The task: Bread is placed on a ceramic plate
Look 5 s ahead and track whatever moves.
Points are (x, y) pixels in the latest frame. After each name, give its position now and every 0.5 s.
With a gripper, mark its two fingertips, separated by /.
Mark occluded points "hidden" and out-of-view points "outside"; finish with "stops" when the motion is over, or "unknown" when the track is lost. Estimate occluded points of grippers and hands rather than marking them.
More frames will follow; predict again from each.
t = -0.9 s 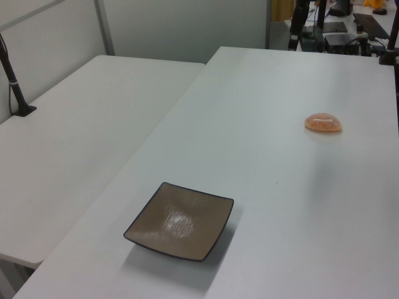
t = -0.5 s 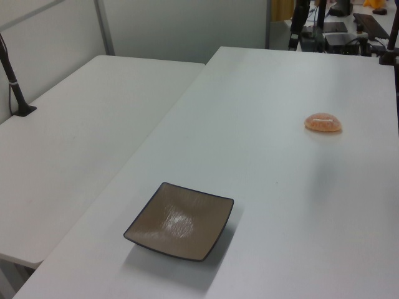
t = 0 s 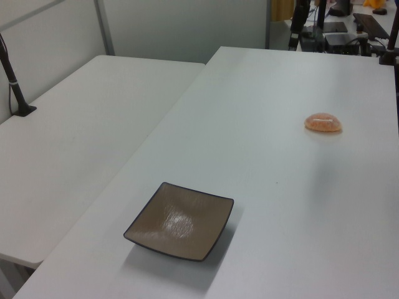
oval bread roll: (323, 123) (323, 123) (323, 123) (323, 123) (323, 123) (323, 123) (323, 123) (323, 123) (324, 122) (325, 96) (321, 64)
gripper: (296, 38)/(292, 47) (302, 42)/(298, 51) (322, 51)/(321, 59) (339, 68)/(339, 76) (348, 89)/(348, 100) (339, 105)/(338, 118) (328, 112)/(326, 126) (326, 118)/(325, 132) (326, 126)/(325, 130) (329, 108)/(328, 111) (325, 68)/(324, 70)

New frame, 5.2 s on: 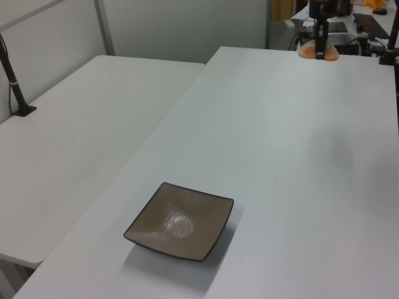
oval bread roll: (318, 51) (287, 58) (232, 111) (195, 164) (183, 200) (181, 211) (178, 224) stops
gripper: (320, 59)/(320, 61) (290, 60)/(291, 62) (235, 117)/(235, 120) (193, 170)/(193, 173) (183, 207)/(182, 212) (184, 209)/(182, 221) (183, 198)/(179, 218) (193, 147)/(188, 163) (248, 73)/(240, 84) (309, 31)/(299, 39) (317, 28)/(310, 36)

